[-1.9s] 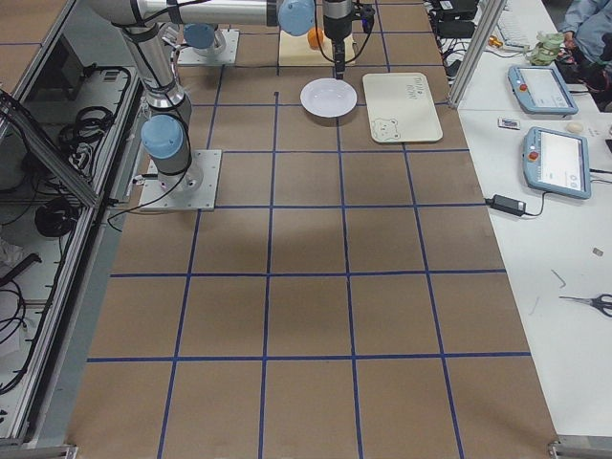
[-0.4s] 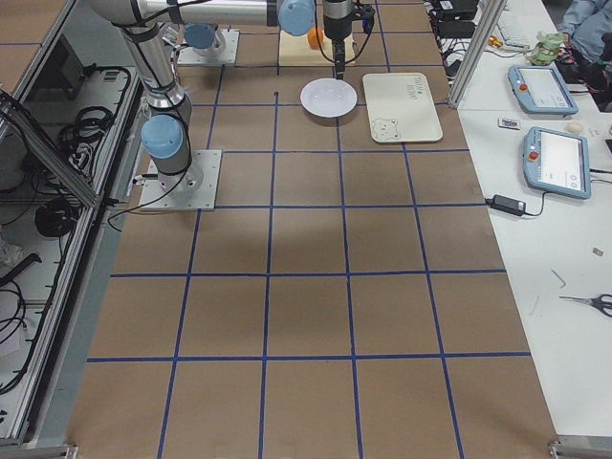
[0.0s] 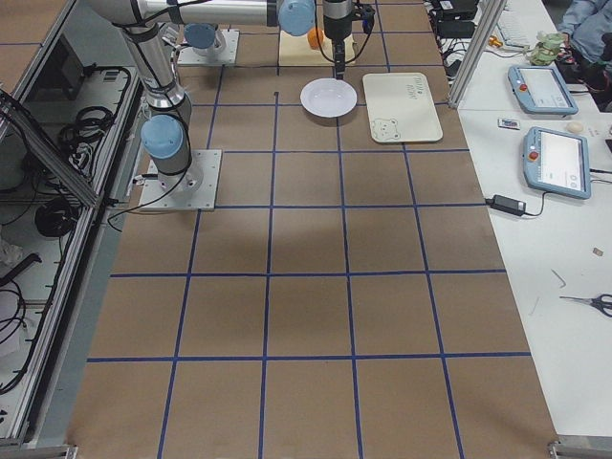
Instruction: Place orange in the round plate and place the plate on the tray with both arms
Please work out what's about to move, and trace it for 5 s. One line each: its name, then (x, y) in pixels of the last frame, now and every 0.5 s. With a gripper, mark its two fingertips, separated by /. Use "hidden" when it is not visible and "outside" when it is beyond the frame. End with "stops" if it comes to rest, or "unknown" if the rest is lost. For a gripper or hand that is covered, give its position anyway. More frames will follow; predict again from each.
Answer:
robot's left gripper: outside outside outside outside/(323, 10) (322, 14)/(322, 24) (320, 26)/(321, 35) (319, 30)/(319, 39) (318, 32)/(318, 41) (317, 35)/(317, 43) (323, 32)/(323, 40) (341, 32)/(343, 39)

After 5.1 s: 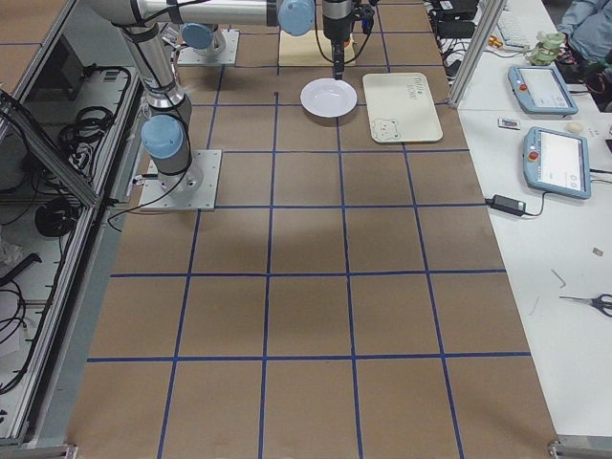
robot's left gripper: (343, 36)/(345, 42) (344, 61)/(347, 67) (336, 78)/(339, 85) (337, 70)/(341, 80) (347, 41)/(353, 51) (349, 21)/(357, 30) stops
robot's right gripper: (337, 61)/(339, 79) (337, 61)/(339, 80) (337, 61)/(339, 80) (338, 62)/(339, 81) (340, 66)/(341, 86) (350, 81)/(350, 103) (348, 91)/(348, 113) (343, 96)/(342, 118) (338, 98)/(337, 120) (334, 99)/(333, 121) (331, 98)/(330, 120)

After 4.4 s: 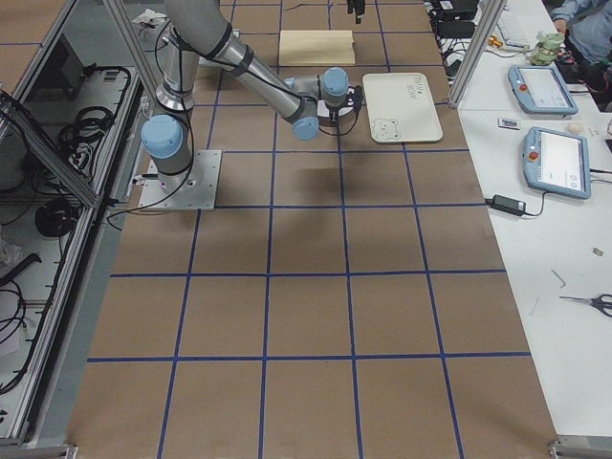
white round plate: (328, 98) (328, 98) (328, 98) (328, 98) (329, 96) (354, 90) (383, 83) (391, 88) (396, 95) (400, 99) (400, 99)
robot's left gripper: (349, 16)/(357, 25) (348, 17)/(356, 26) (348, 18)/(356, 27) (348, 18)/(356, 27) (348, 18)/(355, 28) (348, 18)/(355, 28) (348, 18)/(356, 27) (347, 13)/(354, 25) (347, 13)/(353, 24) (347, 11)/(353, 22) (345, 5)/(351, 16)
robot's right gripper: (335, 99)/(334, 121) (331, 98)/(330, 120) (330, 99)/(328, 120) (329, 103)/(328, 118) (330, 108)/(330, 111) (342, 102)/(342, 104) (384, 95)/(383, 96) (398, 105)/(398, 107) (400, 111)/(399, 119) (404, 101)/(402, 122) (391, 78)/(391, 97)

